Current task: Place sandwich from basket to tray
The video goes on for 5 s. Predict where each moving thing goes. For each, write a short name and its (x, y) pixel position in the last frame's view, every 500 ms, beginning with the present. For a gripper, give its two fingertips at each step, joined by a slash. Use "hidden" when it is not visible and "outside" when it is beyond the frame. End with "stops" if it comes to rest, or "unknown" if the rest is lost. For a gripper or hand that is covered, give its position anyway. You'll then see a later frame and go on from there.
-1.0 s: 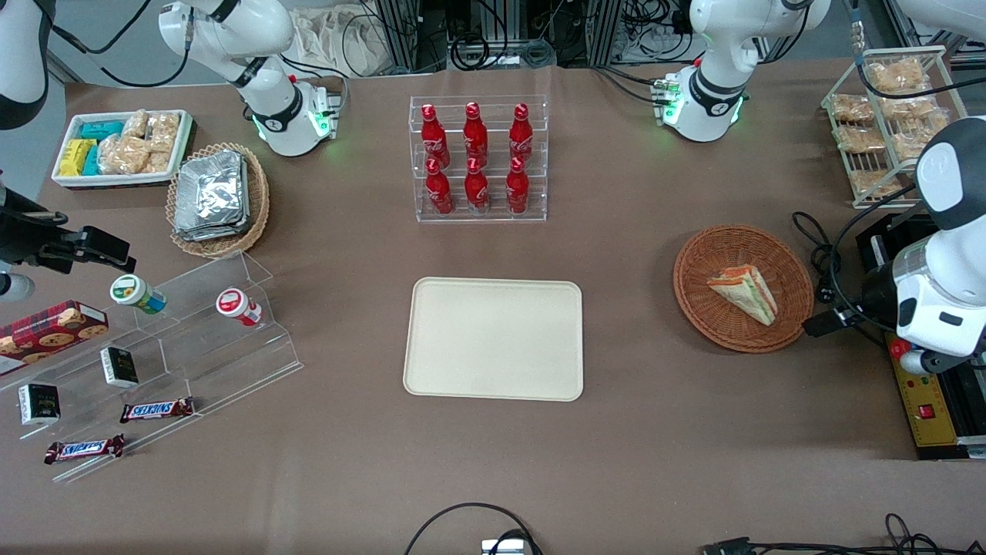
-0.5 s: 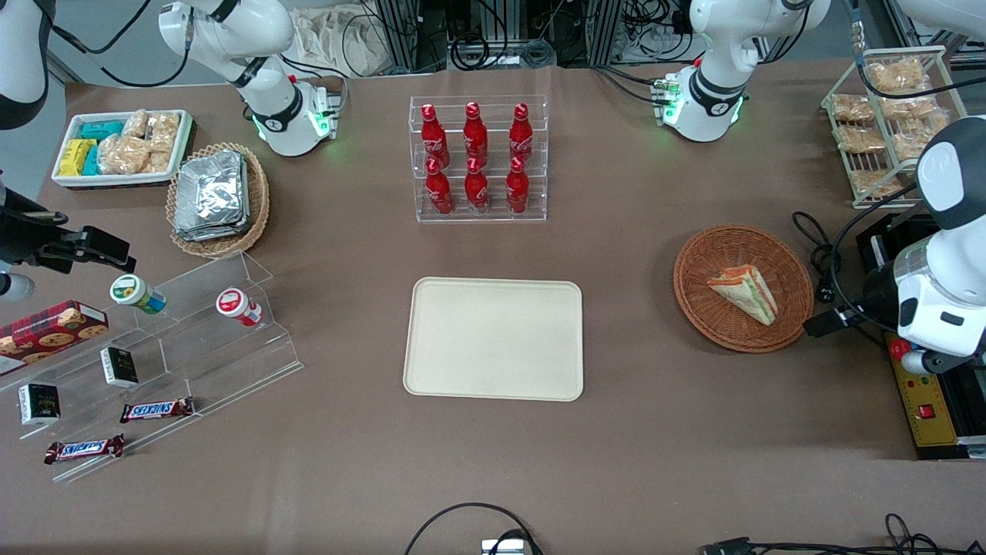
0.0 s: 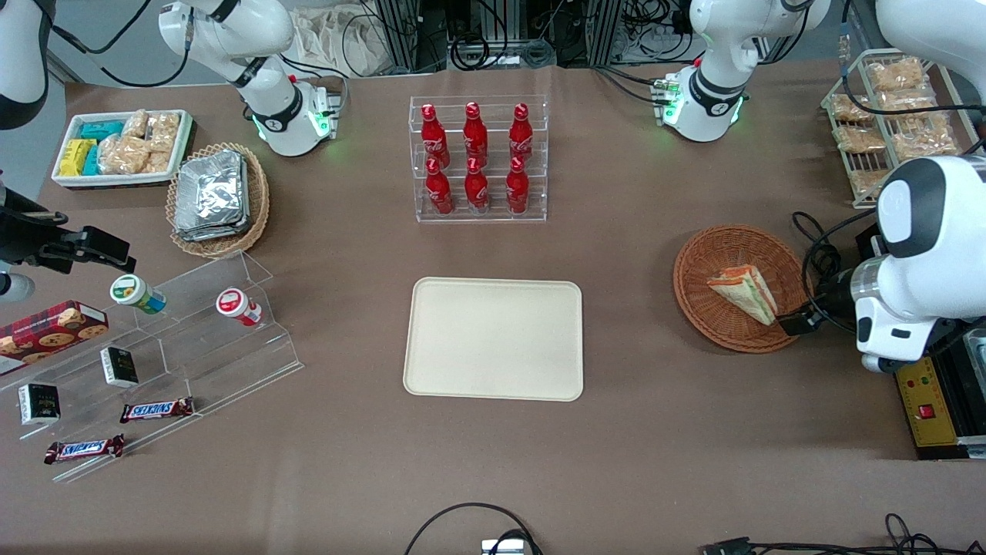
triangular sandwich: (746, 291) (746, 291) (746, 291) (746, 293) (748, 294) (749, 296) (771, 295) (751, 303) (666, 316) (599, 323) (575, 330)
gripper: (783, 320)/(822, 291) (768, 319)/(796, 282) (748, 310)/(770, 277) (743, 303)/(764, 270) (734, 301)/(752, 274) (743, 297)/(750, 286) (766, 291)/(772, 284) (756, 297)/(765, 291) (660, 304)/(671, 302) (599, 316)/(609, 316) (559, 325)/(568, 324)

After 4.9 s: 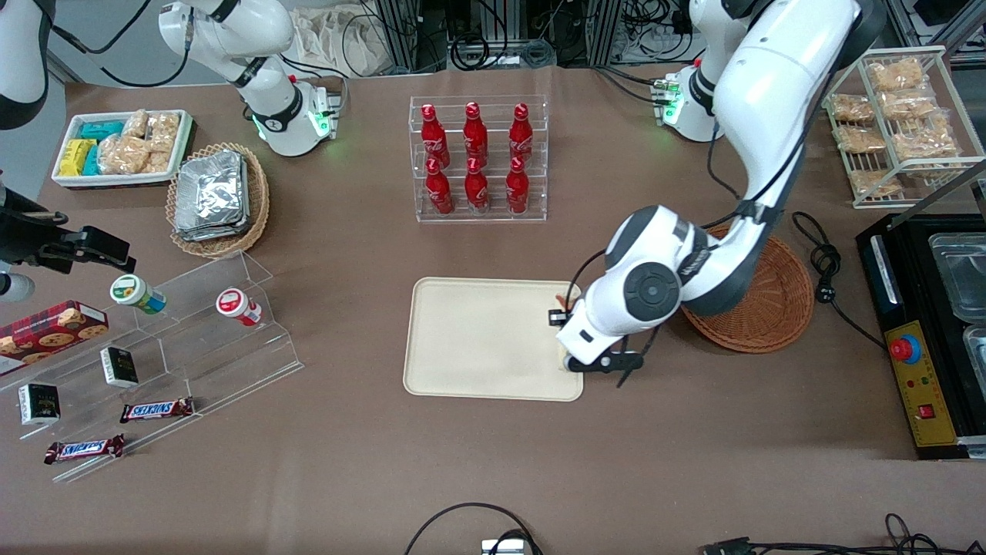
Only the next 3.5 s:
triangular sandwich: (575, 330) hidden hidden (555, 351) stops
gripper: (566, 323)/(576, 322) (560, 334)/(568, 334) (553, 340)/(568, 341) (566, 329)/(611, 330) (682, 306)/(731, 297) (744, 297)/(795, 287) (808, 311)/(863, 297) (811, 317)/(864, 301)

